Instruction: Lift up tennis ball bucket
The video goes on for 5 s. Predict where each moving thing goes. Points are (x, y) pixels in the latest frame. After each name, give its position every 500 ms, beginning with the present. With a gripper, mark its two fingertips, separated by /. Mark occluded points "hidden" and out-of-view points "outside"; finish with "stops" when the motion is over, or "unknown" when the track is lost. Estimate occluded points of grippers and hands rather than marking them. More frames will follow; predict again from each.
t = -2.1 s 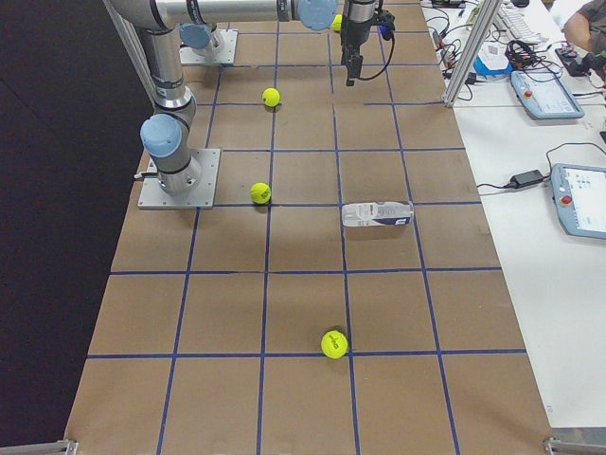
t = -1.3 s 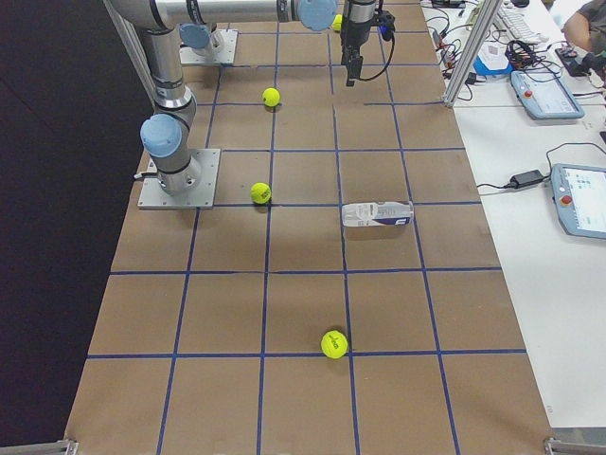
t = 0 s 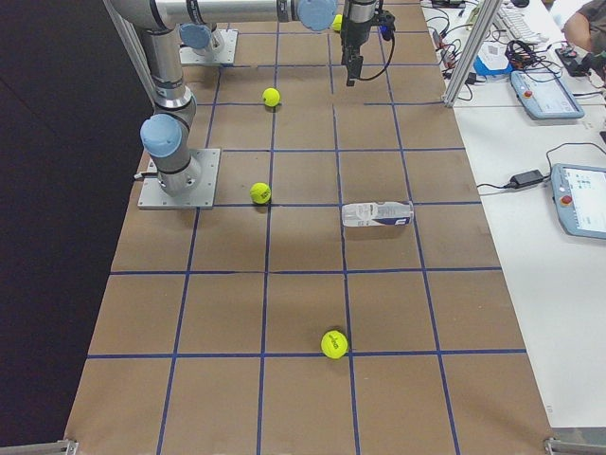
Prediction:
clear tennis ball can: (378, 214) (378, 214) (378, 214) (378, 214) (378, 214) (378, 214) (378, 214) (378, 214) (379, 198) (381, 175) (384, 152)
robot's right gripper: (345, 65)/(350, 85) (345, 65)/(350, 85) (345, 65)/(350, 85) (349, 70)/(353, 90) (378, 113)/(381, 133) (403, 163)/(408, 182) (410, 189)/(415, 209) (402, 199)/(409, 219) (397, 206)/(403, 225) (402, 201)/(408, 216) (404, 153)/(414, 163)

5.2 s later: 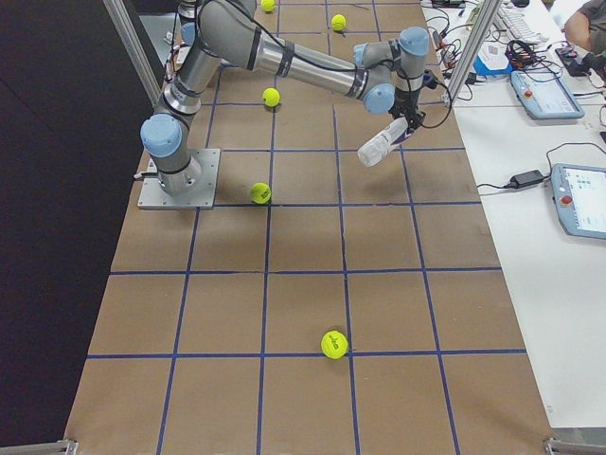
clear tennis ball can: (384, 142) (374, 120) (363, 98) (355, 86) (350, 86) (345, 85) stops
robot's left gripper: outside outside outside outside outside outside outside (336, 31)/(340, 31) (341, 54)/(344, 50) (342, 65)/(346, 60) (344, 70)/(346, 66)
robot's right gripper: (397, 124)/(408, 132) (374, 81)/(386, 83) (355, 71)/(367, 70) (342, 70)/(354, 68) (334, 71)/(353, 68) (340, 69)/(362, 67) (348, 65)/(371, 68) (353, 64)/(376, 72) (346, 64)/(364, 78) (331, 66)/(342, 84) (327, 67)/(333, 87)

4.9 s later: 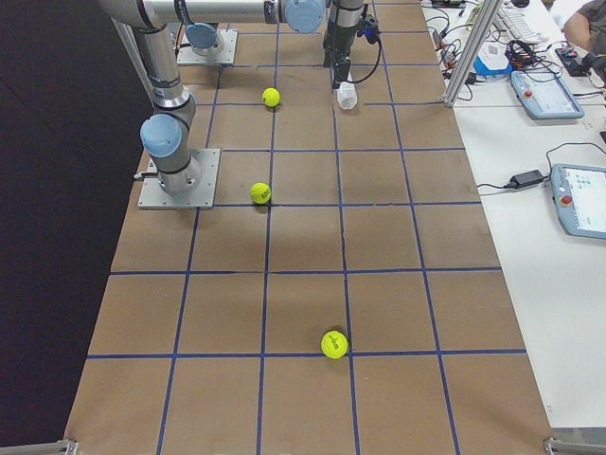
clear tennis ball can: (345, 85) (345, 84) (354, 70) (362, 56) (368, 47) (371, 46) (370, 52) (370, 56) stops
robot's left gripper: (343, 70)/(346, 66) (347, 63)/(348, 63) (357, 42)/(357, 41) (369, 25)/(370, 25) (371, 26)/(371, 27) (369, 42)/(369, 43) (369, 46)/(369, 47) (369, 50)/(369, 52) (373, 39)/(369, 49) (360, 7)/(355, 21) outside

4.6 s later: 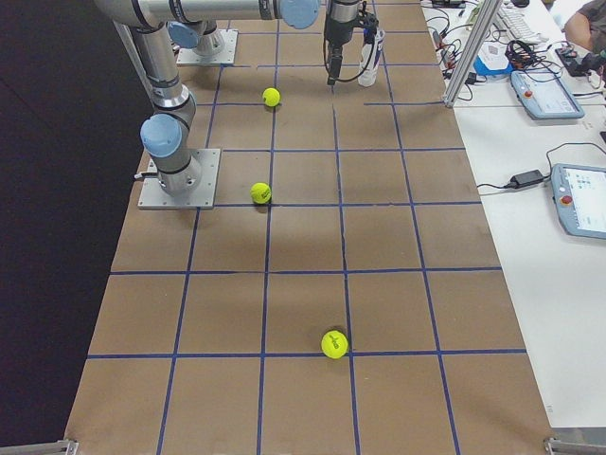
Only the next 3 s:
robot's left gripper: outside/(345, 9) outside stops

